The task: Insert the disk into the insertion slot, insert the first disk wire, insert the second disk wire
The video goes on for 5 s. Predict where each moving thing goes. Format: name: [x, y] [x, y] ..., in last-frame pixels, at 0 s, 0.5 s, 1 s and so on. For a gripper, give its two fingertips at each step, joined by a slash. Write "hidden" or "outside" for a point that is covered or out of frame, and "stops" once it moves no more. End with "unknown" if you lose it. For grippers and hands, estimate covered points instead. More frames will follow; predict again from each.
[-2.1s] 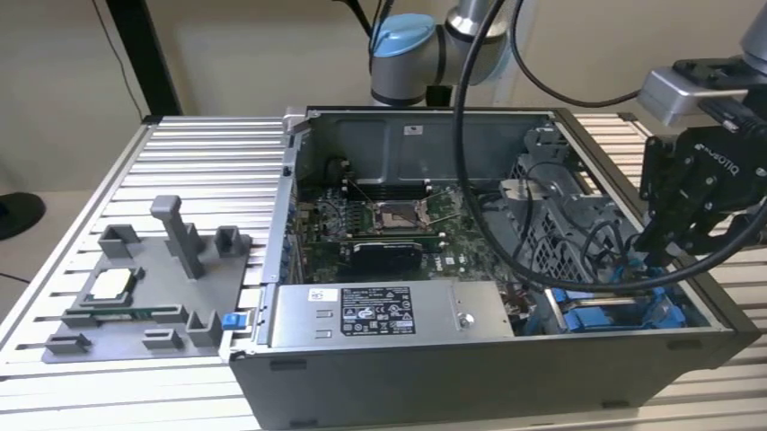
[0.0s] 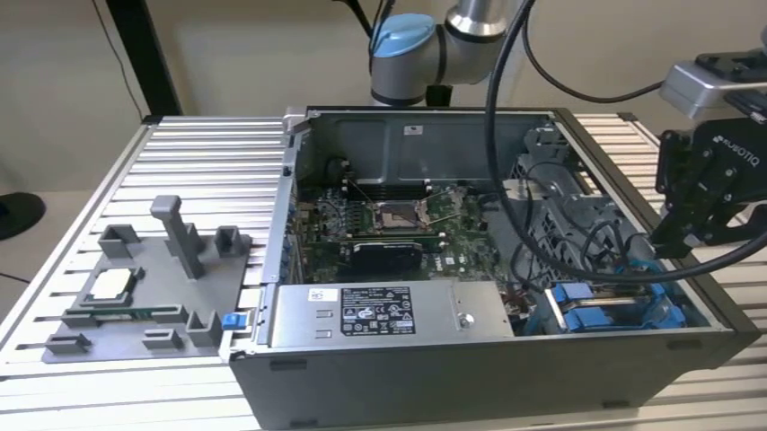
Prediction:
gripper: [649, 207]/[708, 271] [651, 207]/[711, 271] [671, 245]/[672, 247] [670, 246]/[670, 246] [670, 246]/[670, 246] [653, 208]/[714, 272] [657, 211]/[718, 278] [654, 212]/[712, 279] [651, 210]/[706, 278] stops

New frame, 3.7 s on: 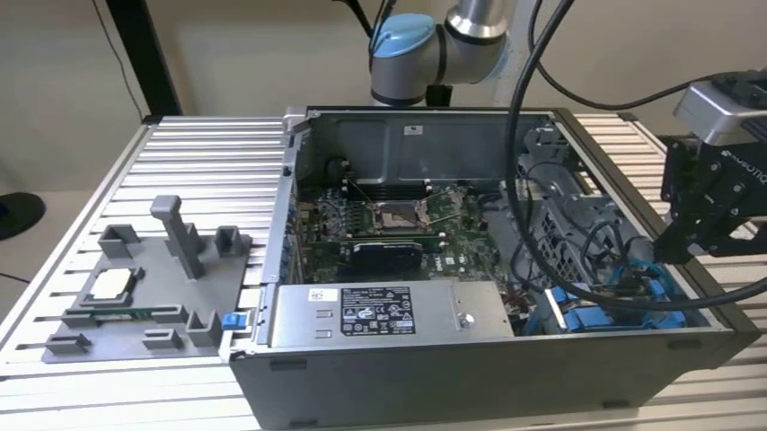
black disk cable: [612, 245] [612, 245] [611, 244] [611, 244] [611, 244] [611, 244] [610, 242] [609, 238] [606, 236] [602, 236] [596, 237]
gripper: [653, 212]/[710, 280] [651, 209]/[704, 277] [651, 208]/[703, 276] [651, 208]/[703, 276] [651, 208]/[702, 276] [667, 247]/[667, 247] [671, 240]/[671, 240] [665, 234]/[665, 234] [654, 230]/[654, 230] [638, 229]/[638, 229] [620, 231]/[620, 231]

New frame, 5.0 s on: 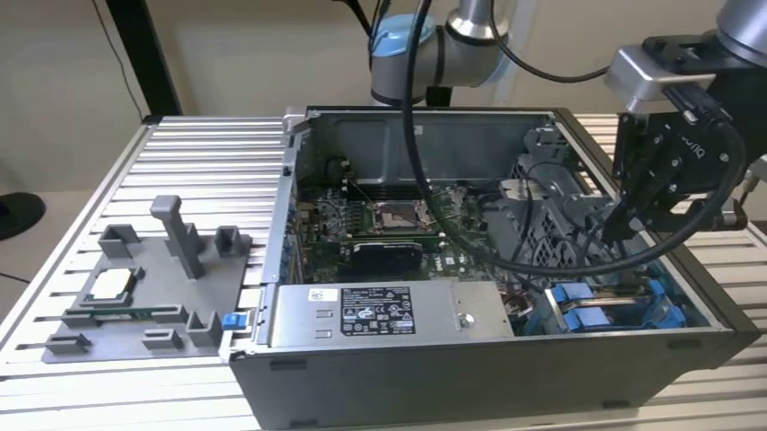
black disk cable: [596, 237] [596, 242] [596, 246] [598, 249] stops
blue disk cable: [629, 266] [630, 267] [630, 270] [630, 275] [630, 278] stops
gripper: [620, 231]/[620, 231] [616, 239]/[616, 239] [616, 252]/[616, 252] [617, 265]/[617, 265] [617, 268]/[617, 268] [617, 268]/[617, 268] [616, 273]/[616, 273] [620, 274]/[620, 274] stops

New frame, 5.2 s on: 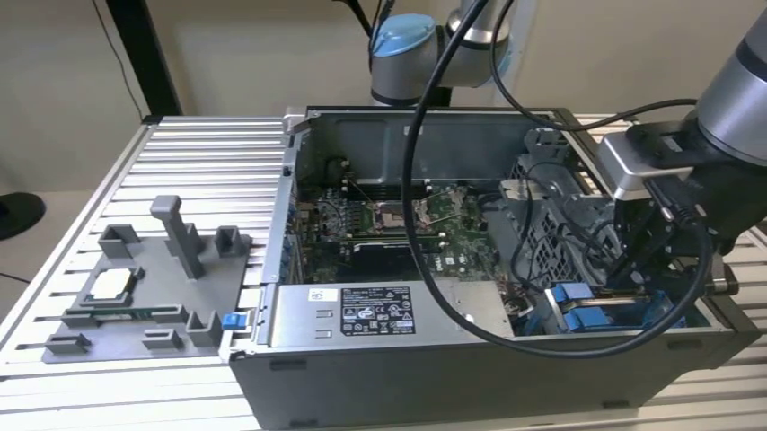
gripper: [624, 277]/[624, 277] [625, 278]/[625, 278] [625, 278]/[625, 278] [624, 277]/[624, 277] [624, 278]/[624, 278] [624, 278]/[624, 278] [623, 280]/[623, 280] [623, 280]/[623, 280] [623, 280]/[623, 280] [617, 227]/[662, 302] [618, 224]/[664, 300]

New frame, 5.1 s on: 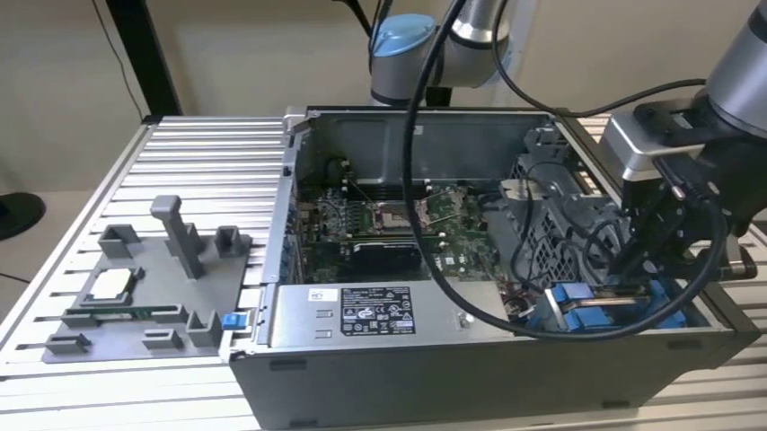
gripper: [619, 223]/[665, 299] [620, 219]/[666, 294] [618, 215]/[664, 290] [632, 255]/[632, 255] [632, 257]/[632, 257] [632, 264]/[632, 264] [630, 269]/[630, 269] [633, 273]/[633, 273] stops

